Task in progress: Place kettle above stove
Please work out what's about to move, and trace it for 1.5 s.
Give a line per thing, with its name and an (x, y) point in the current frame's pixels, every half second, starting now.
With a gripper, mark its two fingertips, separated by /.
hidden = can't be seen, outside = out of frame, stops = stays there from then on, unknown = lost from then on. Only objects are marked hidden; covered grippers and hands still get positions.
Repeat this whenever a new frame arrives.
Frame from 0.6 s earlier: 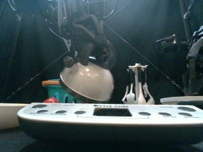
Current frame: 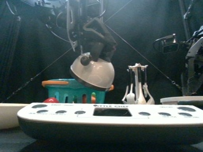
beige toy kettle with black handle: (93, 69) (99, 82) (122, 96) (120, 99)
left gripper: (115, 47)/(103, 54) (122, 64)/(112, 67) (128, 70)/(116, 82) (124, 70)/(113, 87)

